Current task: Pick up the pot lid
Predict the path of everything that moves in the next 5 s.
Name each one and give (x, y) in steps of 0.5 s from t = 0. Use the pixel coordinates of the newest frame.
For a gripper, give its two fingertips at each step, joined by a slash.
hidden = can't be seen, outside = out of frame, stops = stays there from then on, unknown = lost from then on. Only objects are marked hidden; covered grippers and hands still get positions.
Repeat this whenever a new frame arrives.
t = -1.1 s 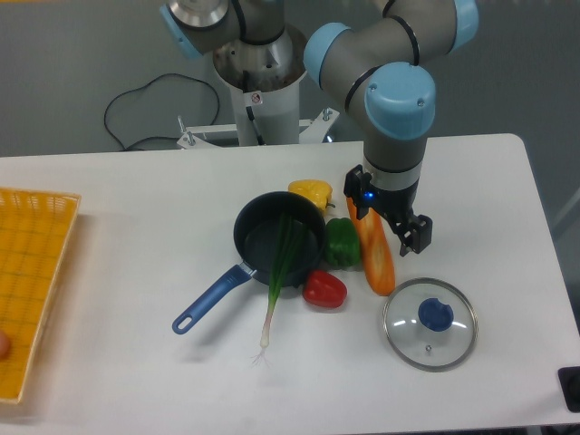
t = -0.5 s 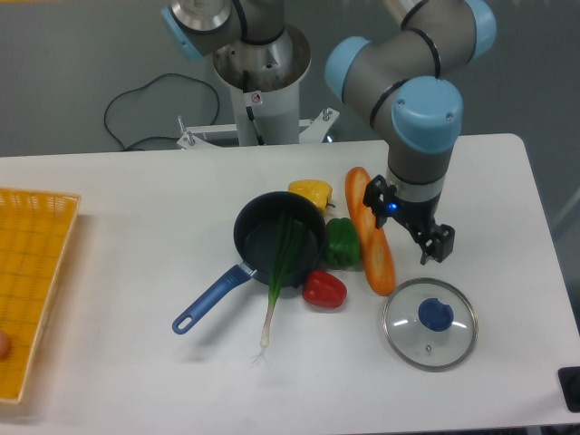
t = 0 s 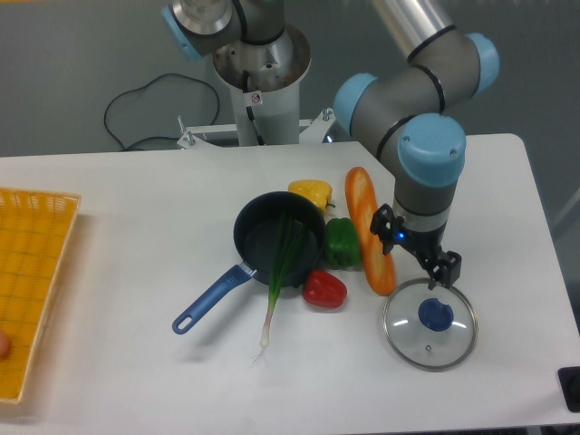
gripper: (431, 284)/(389, 252) (440, 299)/(395, 271) (458, 315)/(411, 290) (459, 312)/(412, 286) (460, 314)/(415, 287) (455, 319)/(414, 294) (457, 323)/(414, 296) (454, 327)/(411, 300) stops

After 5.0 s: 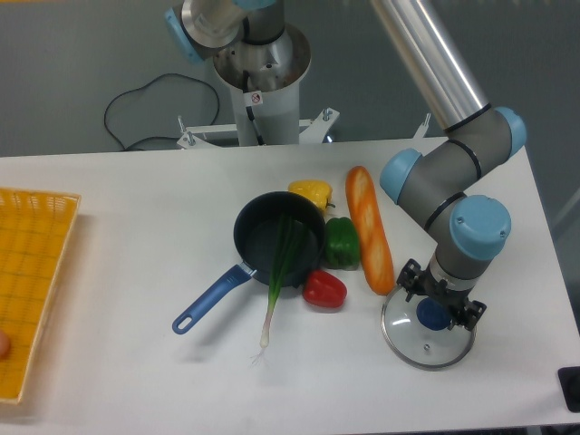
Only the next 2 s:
glass pot lid with blue knob: (428, 323) (426, 322) (425, 321) (426, 320) (424, 306)
gripper: (450, 325)/(412, 299) (449, 325)/(412, 301) (446, 324)/(415, 303) (447, 322)/(419, 304) (447, 311)/(418, 293)

